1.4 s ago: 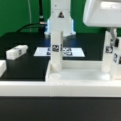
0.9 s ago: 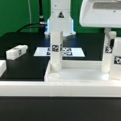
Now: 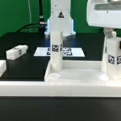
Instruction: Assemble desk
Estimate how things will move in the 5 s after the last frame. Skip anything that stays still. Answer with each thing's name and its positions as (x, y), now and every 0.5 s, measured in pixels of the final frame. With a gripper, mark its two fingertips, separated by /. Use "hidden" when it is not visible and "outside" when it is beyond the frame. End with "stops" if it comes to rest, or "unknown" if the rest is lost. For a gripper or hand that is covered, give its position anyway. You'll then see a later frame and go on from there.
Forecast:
white desk top: (85, 73) (85, 73) (85, 74) (86, 74) (86, 74) (86, 74) (86, 74) (84, 73) (82, 73) (83, 73) (85, 74)
gripper: (113, 45)/outside (115, 45)/outside (113, 45)/outside (109, 45)/outside (106, 46)/outside (105, 46)/outside (106, 47)/outside (111, 47)/outside (110, 47)/outside (110, 48)/outside (113, 47)/(120, 49)

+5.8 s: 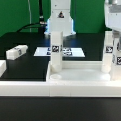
gripper: (118, 47)/outside (112, 46)/outside (109, 46)/outside (108, 47)/outside (109, 47)/outside (114, 48)/outside (114, 48)/outside (114, 47)/outside (117, 47)/outside (118, 47)/outside (111, 46)/outside

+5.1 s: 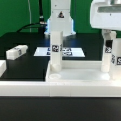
white desk leg: (118, 60) (118, 60) (118, 60) (117, 59) (116, 59) (115, 59) (113, 58) stops
white desk top: (85, 74) (85, 74) (85, 74) (85, 73) (84, 72) (83, 71) stops
gripper: (111, 46)/outside (107, 48)/outside (107, 48)/outside (107, 49)/outside (114, 49)/outside (109, 49)/outside (99, 48)/(119, 51) (88, 25)/(115, 25) (60, 20)/(85, 20) (59, 19)/(85, 19) (17, 20)/(40, 20)

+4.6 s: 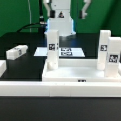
white desk leg: (16, 52) (16, 52) (16, 52) (16, 52) (16, 52) (16, 52) (16, 52) (16, 52) (17, 52) (19, 52) (19, 52)
gripper: (55, 17)/(80, 18) (15, 21)/(37, 22) (9, 28)/(30, 29) (1, 37)/(20, 39) outside/(17, 41) (1, 40)/(16, 41) (3, 43)/(18, 44) (4, 46)/(19, 48) (6, 52)/(20, 54) (10, 54)/(19, 55) (10, 53)/(16, 54)

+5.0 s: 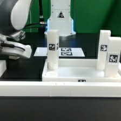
white desk leg: (19, 52) (20, 43) (20, 37) (20, 36) (22, 43) (30, 43) (37, 43) (42, 42) (49, 42) (52, 43) (51, 42)
gripper: (10, 53)/(16, 54) (10, 37)/(17, 38) (10, 37)/(17, 39) (10, 34)/(19, 35) (15, 33)/(24, 34) (19, 32)/(29, 34) (32, 26)/(43, 27) (39, 25)/(51, 26) (42, 25)/(55, 26) (48, 23)/(61, 24) (44, 23)/(57, 24)

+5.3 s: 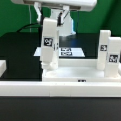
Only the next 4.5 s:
white desk leg: (48, 42) (50, 44) (55, 46) (53, 47) (54, 50) (54, 53) (54, 54) (52, 53) (51, 53) (51, 53)
gripper: (45, 23)/(57, 25) (43, 24)/(56, 25) (48, 27)/(60, 28) (48, 29)/(60, 30) (48, 31)/(60, 32) (49, 34)/(60, 35) (49, 37)/(61, 38) (49, 36)/(61, 38) (40, 36)/(66, 38) (33, 27)/(59, 29)

